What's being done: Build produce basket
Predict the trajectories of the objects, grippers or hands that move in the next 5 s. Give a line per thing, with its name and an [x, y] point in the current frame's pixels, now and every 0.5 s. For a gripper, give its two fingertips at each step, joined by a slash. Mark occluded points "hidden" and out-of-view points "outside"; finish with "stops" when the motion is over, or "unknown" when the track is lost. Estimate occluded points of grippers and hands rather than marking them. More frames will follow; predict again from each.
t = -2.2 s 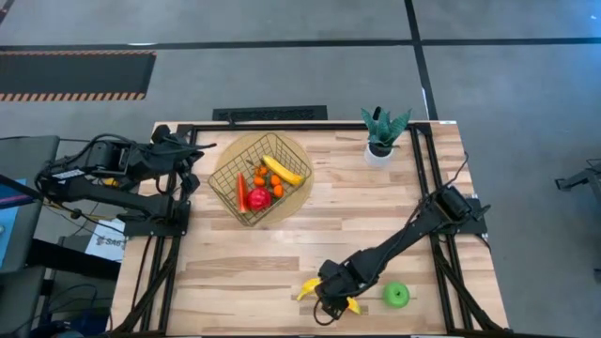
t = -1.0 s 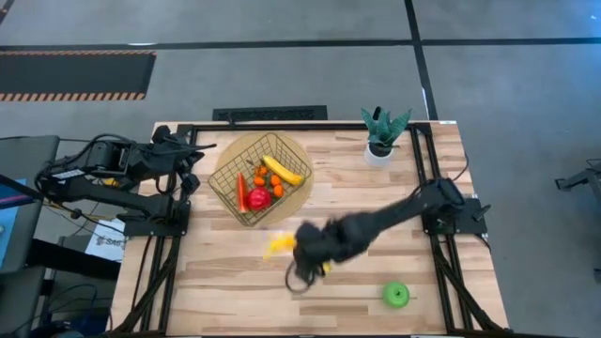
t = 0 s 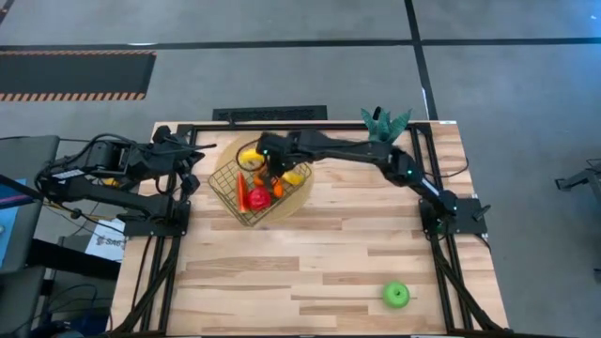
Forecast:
large yellow banana: [271, 166] [274, 172] [277, 177] stops
green apple: [396, 295] [396, 295] [396, 295] [396, 295] hidden [396, 295] [396, 295] hidden hidden hidden [361, 294]
robot's right gripper: [270, 166]/[275, 162] [280, 175]/[284, 170] [277, 182]/[291, 167] [306, 194]/[322, 180] [340, 269]/[360, 258] [393, 310]/[418, 310] [392, 299]/[414, 300] [391, 290]/[412, 291] [389, 296]/[402, 297] [397, 296]/[398, 296] [398, 294]/[398, 294]

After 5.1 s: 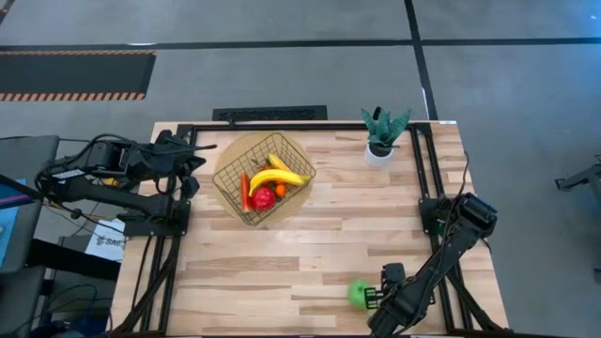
green apple: [361, 294] [343, 271] [337, 261] [337, 273] [325, 279] [319, 275] stops
robot's left gripper: [206, 161]/[206, 161] [206, 161]/[206, 161] [206, 161]/[206, 161] [206, 162]/[206, 162] [206, 161]/[206, 161] [206, 163]/[206, 163] [206, 164]/[206, 164] [214, 173]/[214, 173] [243, 207]/[243, 207] [274, 260]/[274, 260] [290, 272]/[290, 272]
robot's right gripper: [398, 294]/[398, 294] [376, 279]/[376, 279] [349, 248]/[349, 248] [336, 244]/[341, 240] [334, 243]/[343, 237] [355, 244]/[364, 239] [364, 257]/[374, 253] [373, 268]/[382, 267] [376, 270]/[380, 269] [368, 262]/[369, 262] [344, 263]/[344, 263]

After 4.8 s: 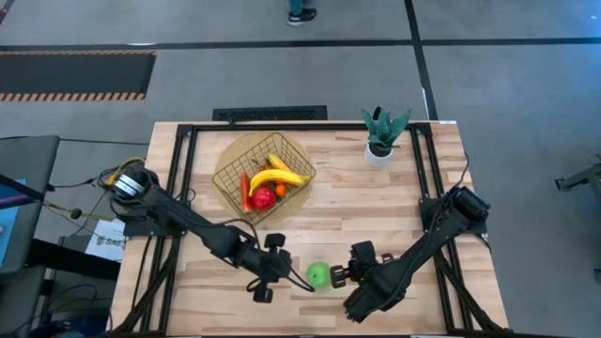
green apple: [319, 275] [319, 275] [319, 275] [319, 275] [319, 275] [318, 276] [318, 277] [319, 274] [362, 244] [402, 224] [404, 218]
robot's left gripper: [287, 276]/[287, 276] [295, 274]/[295, 274] [297, 279]/[297, 279] [300, 285]/[300, 285] [304, 278]/[304, 278] [302, 282]/[302, 282] [307, 282]/[307, 282] [312, 277]/[312, 277] [311, 263]/[311, 263] [318, 254]/[318, 254] [319, 248]/[319, 248]
robot's right gripper: [352, 261]/[352, 261] [334, 261]/[334, 261] [333, 260]/[333, 260] [331, 262]/[331, 262] [332, 263]/[332, 263] [331, 264]/[331, 264] [325, 268]/[325, 268] [313, 264]/[313, 264] [324, 248]/[324, 248] [384, 273]/[384, 273] [390, 264]/[390, 264]

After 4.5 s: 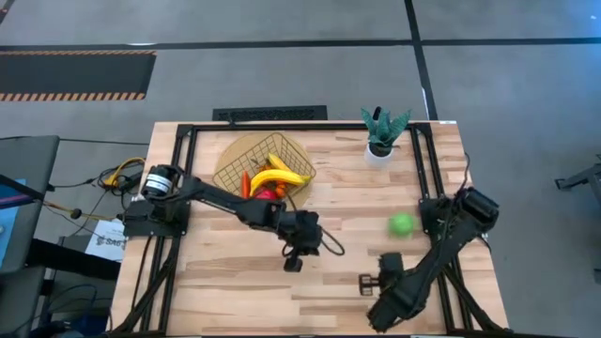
green apple: [402, 224] [404, 218] [406, 211] [407, 207] hidden [402, 216] [400, 211] [383, 207] [377, 202] [369, 199] [369, 196]
robot's left gripper: [318, 254]/[318, 254] [319, 248]/[319, 248] [316, 252]/[316, 252] [314, 251]/[314, 251] [311, 255]/[311, 255] [329, 227]/[329, 227] [336, 214]/[336, 214] [326, 210]/[326, 210] [330, 203]/[330, 203] [342, 189]/[342, 189] [348, 198]/[348, 198]
robot's right gripper: [384, 273]/[384, 273] [390, 264]/[390, 264] [398, 226]/[398, 226] [406, 212]/[406, 212] [416, 208]/[416, 208] [416, 215]/[416, 215] [421, 211]/[421, 211] [399, 217]/[399, 217] [398, 211]/[398, 211] [394, 193]/[394, 193] [380, 187]/[380, 187]

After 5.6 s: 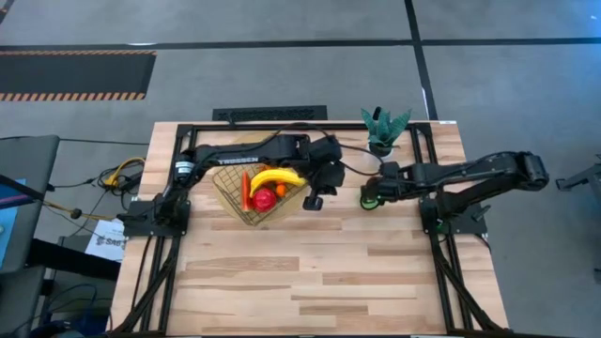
green apple: [370, 198] [370, 198] [370, 198] [370, 198] [370, 198] [370, 198] [355, 184] [325, 164] [282, 161] [281, 185] [283, 187]
robot's left gripper: [335, 194]/[335, 194] [306, 183]/[306, 183] [261, 173]/[261, 173] [219, 155]/[219, 155] [204, 151]/[204, 151] [204, 152]/[204, 152] [203, 152]/[203, 152] [199, 153]/[199, 153] [199, 153]/[199, 153] [196, 154]/[196, 154] [193, 154]/[193, 154]
robot's right gripper: [377, 193]/[380, 192] [369, 192]/[379, 191] [364, 192]/[373, 191] [363, 198]/[372, 197] [366, 198]/[372, 198] [373, 196]/[373, 196] [367, 190]/[367, 190] [331, 160]/[331, 160] [277, 164]/[277, 164] [279, 182]/[280, 182] [280, 182]/[283, 179]

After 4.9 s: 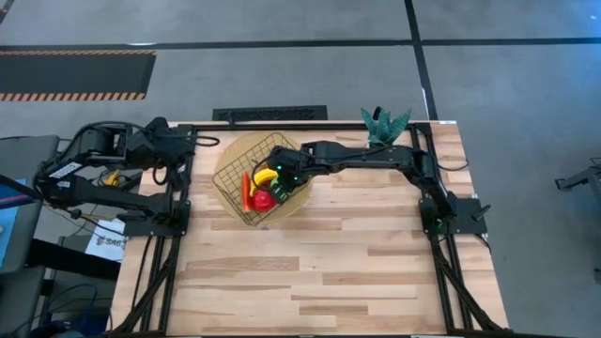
robot's left gripper: [195, 154]/[195, 154] [192, 174]/[192, 174] [202, 184]/[202, 184] [219, 193]/[219, 193] [229, 183]/[229, 183] [232, 195]/[232, 195] [224, 191]/[224, 191] [223, 188]/[223, 188] [231, 195]/[231, 195] [232, 211]/[232, 211] [232, 211]/[232, 211]
robot's right gripper: [278, 185]/[281, 181] [326, 151]/[327, 151] [382, 156]/[382, 156] [360, 176]/[360, 176] [358, 165]/[358, 165] [351, 165]/[351, 165] [363, 167]/[363, 167] [378, 176]/[378, 176] [376, 178]/[376, 178] [374, 179]/[374, 179] [372, 182]/[372, 181]

